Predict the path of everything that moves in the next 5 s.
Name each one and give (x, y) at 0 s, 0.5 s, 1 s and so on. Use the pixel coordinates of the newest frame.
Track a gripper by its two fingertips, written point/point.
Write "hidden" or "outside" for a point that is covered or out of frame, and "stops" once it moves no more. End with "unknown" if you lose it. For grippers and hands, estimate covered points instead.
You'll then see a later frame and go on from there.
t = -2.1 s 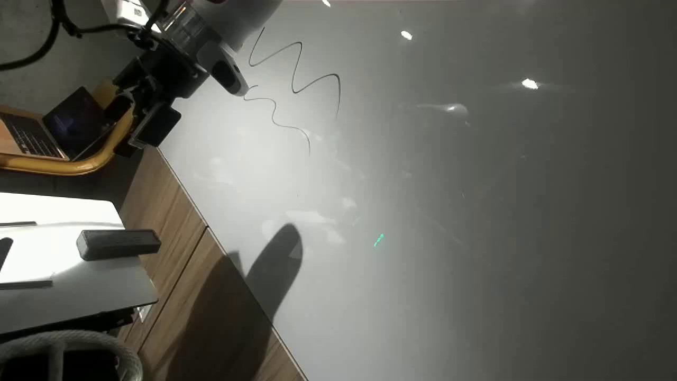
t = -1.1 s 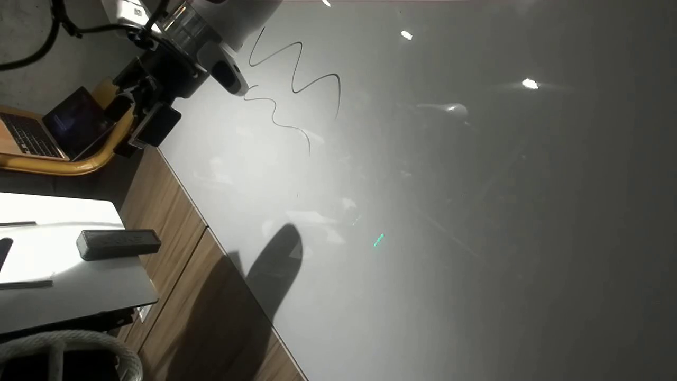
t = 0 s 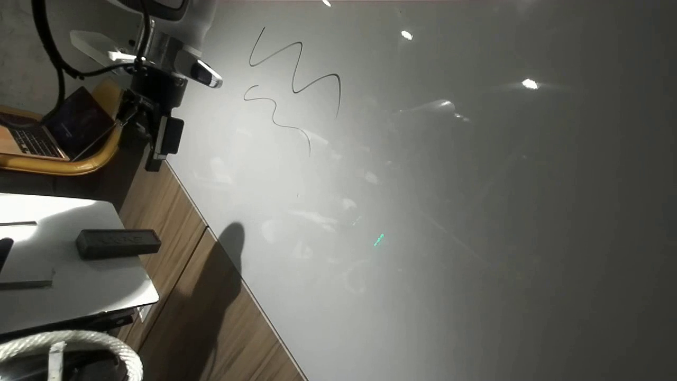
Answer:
black whiteboard eraser: (118, 243) (118, 243) (118, 243) (118, 243) (118, 243) (118, 243) (118, 243) (116, 240) (112, 236) (107, 231) (105, 234)
gripper: (151, 170)/(126, 150) (136, 198)/(117, 176) (126, 234)/(109, 207) (115, 256)/(96, 228) (114, 263)/(94, 235) (116, 256)/(94, 229) (111, 253)/(94, 233) (107, 251)/(95, 236) (101, 241)/(87, 227) (97, 239)/(84, 225) (101, 241)/(82, 221)

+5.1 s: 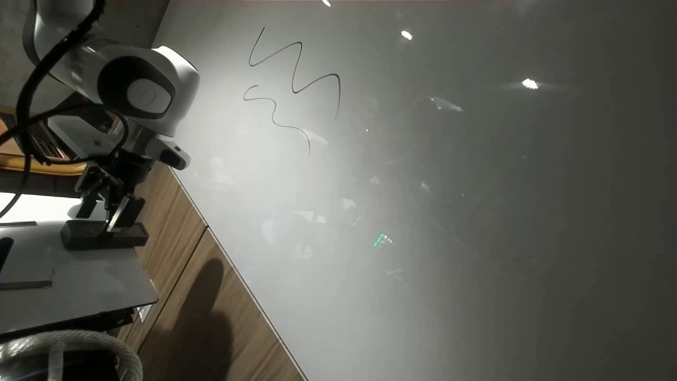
black whiteboard eraser: (105, 235) (105, 235) (105, 235) (105, 233) (106, 228) (115, 203) (141, 140) (194, 82) (232, 47) (252, 29) (259, 24)
gripper: (102, 241)/(82, 220) (103, 241)/(82, 219) (96, 240)/(83, 226) (98, 236)/(84, 222) (97, 234)/(83, 220) (106, 219)/(91, 206) (136, 142)/(118, 134) (197, 77)/(179, 73) (235, 49)/(219, 46) (254, 31)/(238, 29) (264, 27)/(249, 25)

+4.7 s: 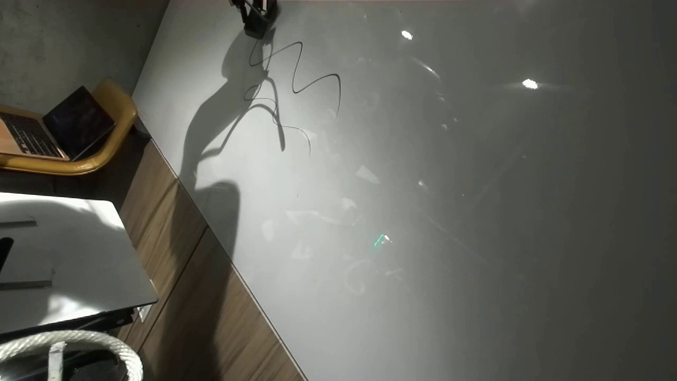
black whiteboard eraser: (261, 22) (257, 26) (256, 31) (258, 34) (258, 35) (256, 39) (251, 51) (252, 62) (275, 62) (308, 65) (330, 77)
gripper: (263, 24)/(248, 23) (261, 30)/(247, 29) (262, 33)/(247, 33) (264, 35)/(249, 36) (263, 35)/(249, 37) (263, 35)/(250, 38) (255, 50)/(243, 53) (254, 65)/(242, 68) (273, 64)/(261, 69) (314, 58)/(301, 65) (352, 82)/(336, 88)

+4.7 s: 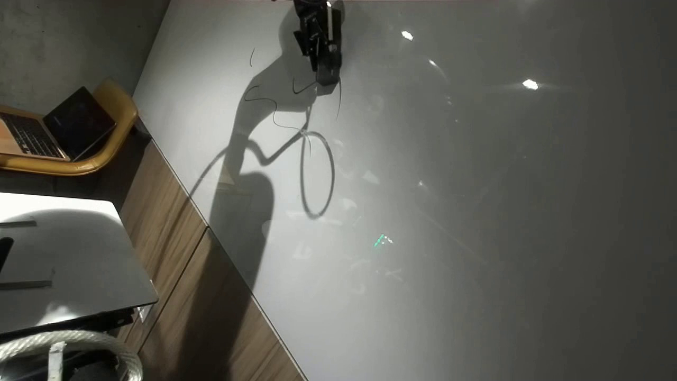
black whiteboard eraser: (328, 67) (332, 85) (330, 101) (290, 93) (265, 78) (242, 72) (240, 65) (252, 52) (246, 66) (235, 84) (234, 93)
gripper: (333, 64)/(319, 71) (360, 96)/(343, 100) (334, 103)/(319, 106) (295, 95)/(281, 97) (270, 79)/(256, 80) (246, 77)/(233, 77) (243, 71)/(230, 71) (261, 53)/(247, 55) (256, 68)/(242, 69) (237, 92)/(223, 94) (238, 93)/(224, 96)

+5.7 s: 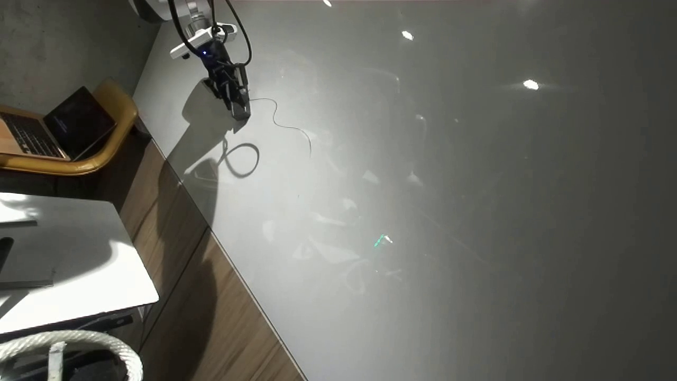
black whiteboard eraser: (239, 102) (267, 98) (289, 105) (303, 130) (313, 147) (294, 135) (263, 115) (248, 106) (235, 98) (240, 95) (265, 108)
gripper: (245, 103)/(232, 109) (275, 96)/(263, 103) (294, 105)/(282, 110) (303, 133)/(290, 136) (321, 159)/(308, 159) (299, 144)/(286, 144) (264, 119)/(251, 119) (253, 108)/(240, 110) (233, 99)/(221, 100) (243, 101)/(230, 102) (272, 103)/(260, 106)

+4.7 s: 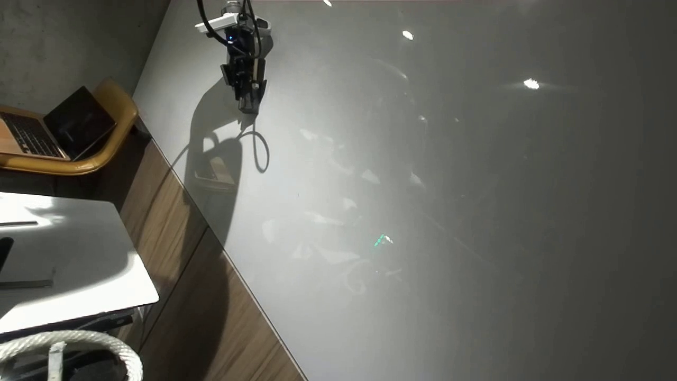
black whiteboard eraser: (249, 95) (280, 119) (278, 117) (274, 113) (272, 111) (284, 115) (277, 113) (252, 105) (226, 101) (175, 122) (125, 143)
gripper: (254, 99)/(241, 101) (286, 121)/(273, 124) (281, 127)/(268, 125) (269, 94)/(255, 92) (274, 123)/(261, 120) (288, 123)/(275, 120) (282, 122)/(269, 119) (253, 111)/(240, 108) (232, 107)/(220, 104) (171, 143)/(156, 140) (119, 154)/(100, 148)

